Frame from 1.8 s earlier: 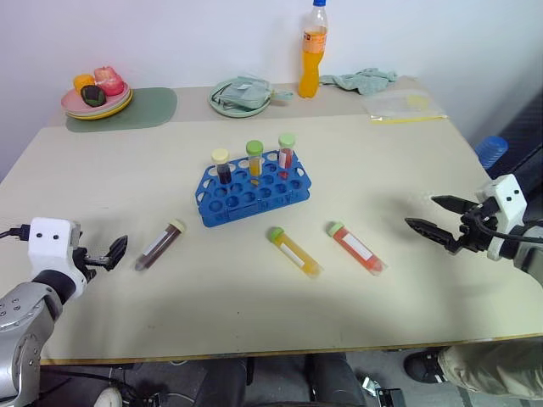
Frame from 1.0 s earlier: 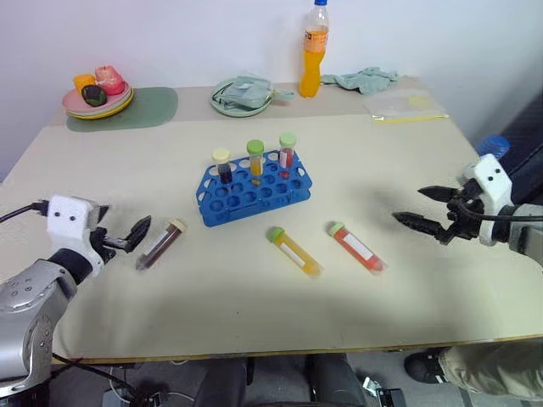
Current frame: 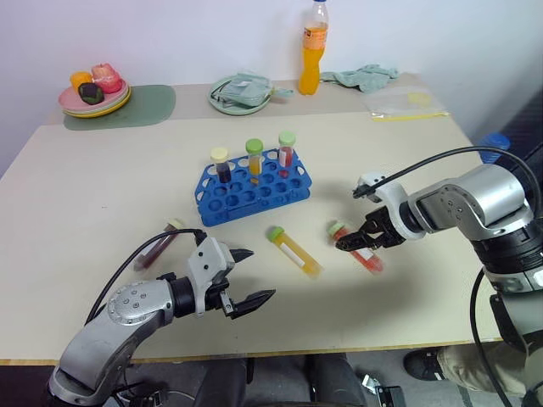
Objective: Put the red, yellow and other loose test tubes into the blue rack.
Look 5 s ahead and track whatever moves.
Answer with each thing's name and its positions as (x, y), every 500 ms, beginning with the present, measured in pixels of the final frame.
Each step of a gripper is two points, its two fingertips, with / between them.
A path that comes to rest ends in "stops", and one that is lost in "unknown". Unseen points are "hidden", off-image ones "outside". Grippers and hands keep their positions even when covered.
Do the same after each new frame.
red test tube with light green cap: (356, 248) (353, 249) (311, 178) (297, 154) (295, 158) (295, 166) (295, 175) stops
yellow test tube with green cap: (294, 252) (294, 252) (293, 252) (292, 252) (292, 252) (292, 252) (292, 252) (294, 251) (293, 251) (291, 240) (275, 189)
left gripper: (254, 253)/(276, 291) (259, 252)/(280, 292) (227, 225)/(253, 251) (214, 214)/(244, 235) (216, 215)/(244, 236) (217, 215)/(245, 236) (216, 218)/(243, 242) (213, 236)/(234, 266) (222, 251)/(243, 284) (224, 251)/(245, 285) (208, 235)/(233, 262)
right gripper: (335, 245)/(360, 230) (344, 243)/(357, 235) (305, 172)/(319, 166) (292, 148)/(306, 145) (290, 153)/(303, 150) (287, 155)/(309, 147) (309, 181)/(341, 165) (286, 240)/(309, 219) (279, 252)/(301, 237) (282, 241)/(297, 230) (267, 190)/(281, 182)

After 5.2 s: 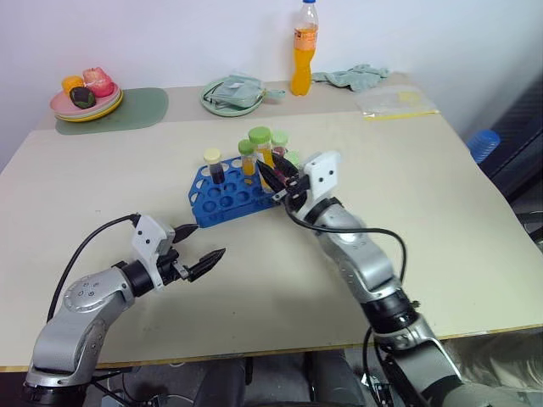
yellow test tube with green cap: (265, 159) (260, 168) (250, 169) (255, 167) (255, 167) (255, 167) (251, 169) (250, 169) (251, 172) (253, 185) (255, 185)
left gripper: (199, 226)/(226, 248) (200, 225)/(227, 247) (203, 226)/(230, 248) (204, 226)/(231, 248) (205, 226)/(231, 248) (207, 226)/(234, 248) (207, 226)/(235, 248) (208, 225)/(235, 247) (208, 226)/(235, 247) (204, 225)/(232, 246) (137, 189)/(173, 207)
right gripper: (256, 160)/(271, 153) (253, 169)/(266, 161) (243, 168)/(257, 161) (234, 174)/(266, 153) (235, 172)/(266, 158) (237, 172)/(263, 163) (241, 170)/(259, 165) (242, 170)/(258, 165) (243, 173)/(259, 168) (232, 185)/(260, 165) (238, 171)/(266, 142)

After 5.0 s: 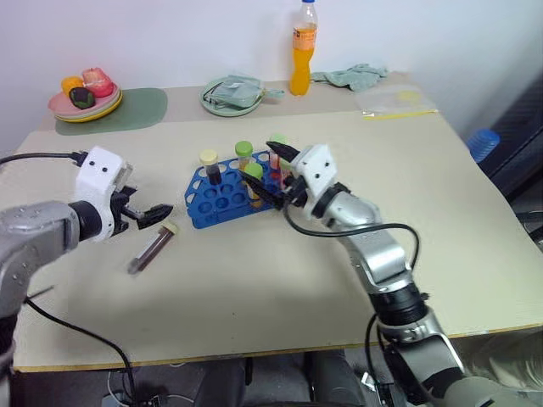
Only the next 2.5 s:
red test tube with light green cap: (286, 177) (286, 177) (290, 177) (295, 177) stops
dark brown test tube with cream cap: (153, 248) (152, 248) (175, 225) (202, 198) (225, 178) (232, 179)
left gripper: (137, 189)/(173, 207) (145, 239)/(171, 249) (169, 222)/(189, 229) (195, 197)/(212, 201) (217, 179)/(232, 180) (224, 180)/(240, 180)
right gripper: (238, 171)/(266, 142) (261, 247)/(270, 208) (265, 247)/(276, 210) (270, 244)/(283, 211) stops

